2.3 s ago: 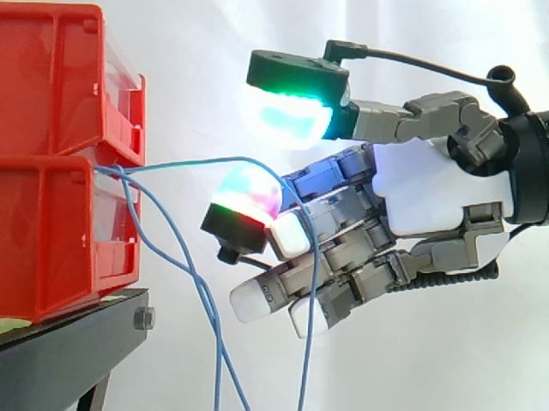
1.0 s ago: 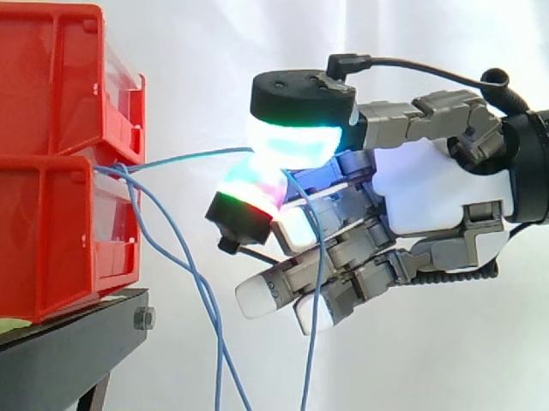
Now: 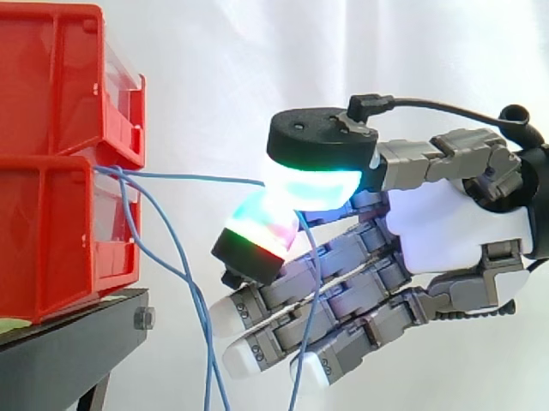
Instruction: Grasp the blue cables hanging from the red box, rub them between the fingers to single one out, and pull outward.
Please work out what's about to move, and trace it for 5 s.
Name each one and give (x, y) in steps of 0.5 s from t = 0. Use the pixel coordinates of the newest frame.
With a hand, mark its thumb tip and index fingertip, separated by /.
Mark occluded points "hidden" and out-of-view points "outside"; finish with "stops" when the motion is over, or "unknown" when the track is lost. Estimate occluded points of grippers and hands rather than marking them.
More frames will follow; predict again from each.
blue cable: (280, 190) (277, 246) (264, 278) stops
five-fingered robot hand: (285, 188)/(274, 205) (324, 270)/(308, 284) (353, 334)/(336, 345) (359, 345)/(340, 354) stops

